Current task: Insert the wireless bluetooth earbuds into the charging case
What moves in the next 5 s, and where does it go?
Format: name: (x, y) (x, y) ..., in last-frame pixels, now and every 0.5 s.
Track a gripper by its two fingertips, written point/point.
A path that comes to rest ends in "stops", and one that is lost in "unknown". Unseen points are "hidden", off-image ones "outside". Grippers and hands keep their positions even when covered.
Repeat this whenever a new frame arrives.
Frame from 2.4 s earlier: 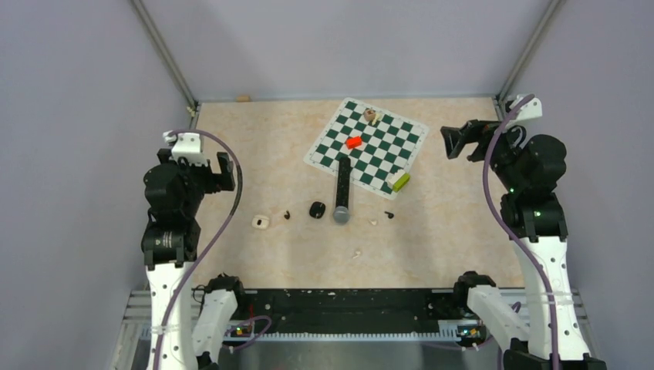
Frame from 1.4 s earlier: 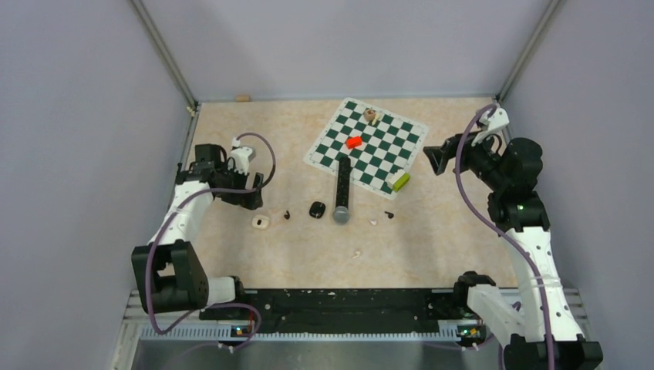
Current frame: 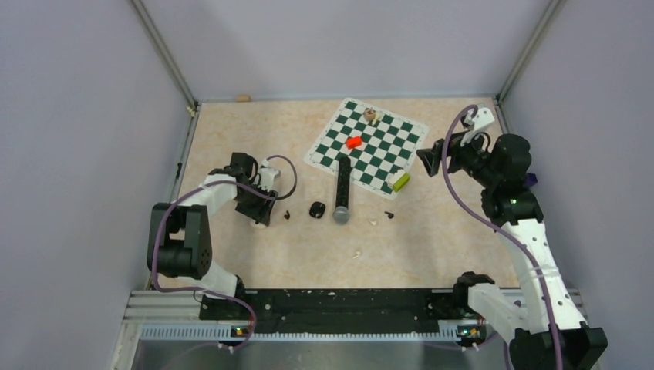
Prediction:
cream charging case: (261, 222) hidden hidden hidden hidden hidden hidden hidden (349, 186) stops
robot's left gripper: (255, 217)/(268, 224) (290, 170)/(301, 182) (340, 182)/(345, 199) (344, 185)/(349, 202) (343, 184)/(348, 201) (340, 176)/(349, 205) (339, 171)/(342, 197) (350, 184)/(347, 203) (351, 190)/(349, 202) (350, 194)/(349, 199) (350, 197)/(350, 202)
robot's right gripper: (418, 150)/(446, 136) (386, 152)/(405, 143) (359, 163)/(369, 162) (344, 180)/(352, 178) (339, 192)/(341, 191) (343, 191)/(345, 190) (353, 169)/(355, 164) (352, 188)/(353, 183) (349, 189)/(350, 184) (348, 192)/(349, 187) (348, 197)/(350, 182)

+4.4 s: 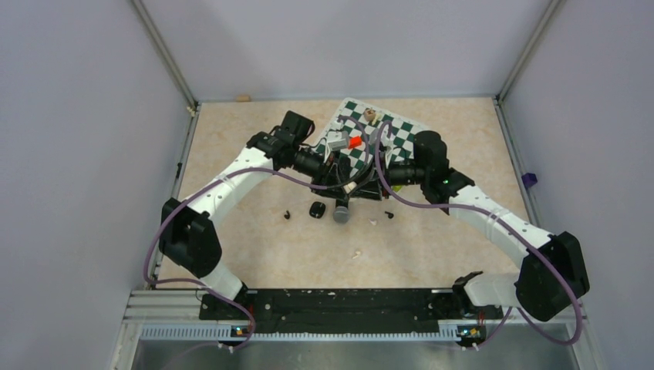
cream charging case: (349, 187) (351, 189) (353, 190) (353, 192) (344, 186) (315, 175) (309, 185) (311, 185) stops
robot's left gripper: (350, 194)/(349, 199) (350, 197)/(350, 202) (350, 197)/(350, 202) (349, 196)/(348, 201) (343, 195)/(343, 201) (306, 178)/(307, 183) (303, 188)/(303, 194) (304, 188)/(304, 194) (305, 189)/(305, 195) stops
robot's right gripper: (348, 192)/(349, 187) (348, 196)/(350, 183) (353, 195)/(355, 179) (359, 189)/(363, 172) (366, 182)/(371, 162) (373, 206)/(379, 188) (378, 222)/(379, 204) (377, 222)/(375, 209) (373, 224)/(372, 216) (371, 220)/(371, 217) (367, 208)/(367, 206)

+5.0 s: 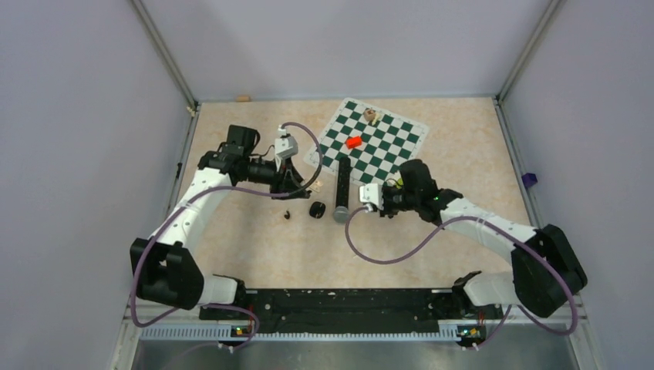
cream charging case: (315, 186) (322, 162) (340, 176) (342, 183) (343, 187) (343, 187) (342, 188) (342, 189) (338, 187) (310, 161) (321, 176)
white earbud: hidden (356, 175) (355, 180) (352, 183) (349, 187) (348, 189) hidden hidden hidden hidden hidden
robot's left gripper: (309, 189)/(310, 195) (321, 167)/(322, 174) (337, 180)/(338, 187) (341, 190)/(341, 197) (342, 191)/(341, 198) (342, 192)/(342, 199) (344, 194)/(343, 201) (343, 194)/(343, 200) (336, 186)/(335, 193) (307, 162)/(308, 170) (323, 177)/(324, 184)
robot's right gripper: (366, 206)/(366, 203) (358, 175)/(358, 173) (357, 179)/(356, 177) (354, 181)/(353, 179) (350, 184)/(350, 182) (348, 186)/(348, 184) (347, 187)/(347, 186) (345, 186)/(345, 181) (350, 177)/(348, 161) (358, 182)/(358, 160) (348, 193)/(350, 168)

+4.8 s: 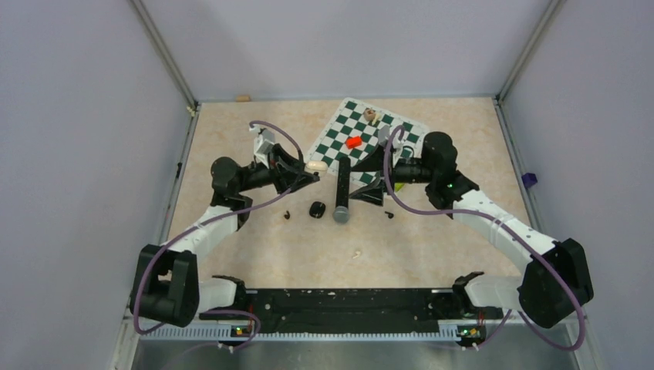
cream charging case: (316, 167) (333, 194) (333, 192) (334, 199) stops
robot's left gripper: (318, 170)/(319, 176) (335, 194)/(334, 201) (337, 194)/(337, 201) (336, 199)/(336, 206) (336, 195)/(336, 202) (338, 196)/(338, 203) stops
robot's right gripper: (349, 194)/(351, 170) (343, 199)/(342, 176) (337, 193)/(341, 172) (348, 169)/(353, 147) (344, 203)/(344, 179) (341, 202)/(341, 190) stops

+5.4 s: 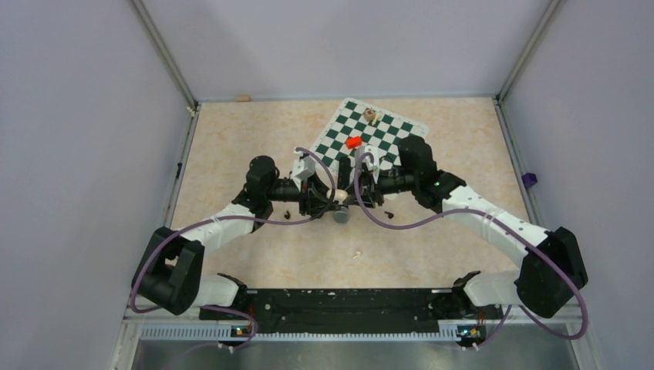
robot's right gripper: (342, 202)/(342, 194) (338, 203)/(337, 191) (337, 199)/(337, 194) (337, 198)/(337, 192) (338, 198)/(338, 192) (336, 196)/(336, 190) (336, 196)/(336, 190) (337, 199)/(337, 188) (338, 201)/(339, 180) (338, 199)/(341, 177) (342, 184)/(350, 161)

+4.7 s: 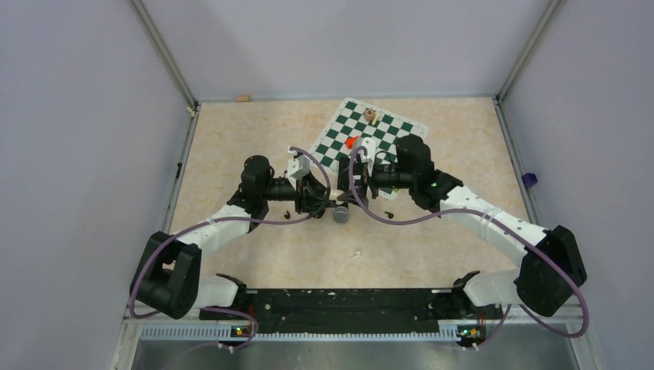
robot's right gripper: (338, 195)/(343, 173) (343, 186)/(350, 162) (357, 201)/(358, 178) (370, 239)/(370, 225) (361, 247)/(359, 232) (369, 256)/(361, 240) (367, 257)/(360, 246) (358, 256)/(354, 250) (353, 246)/(352, 245) (356, 241)/(354, 235) (352, 252)/(348, 240)

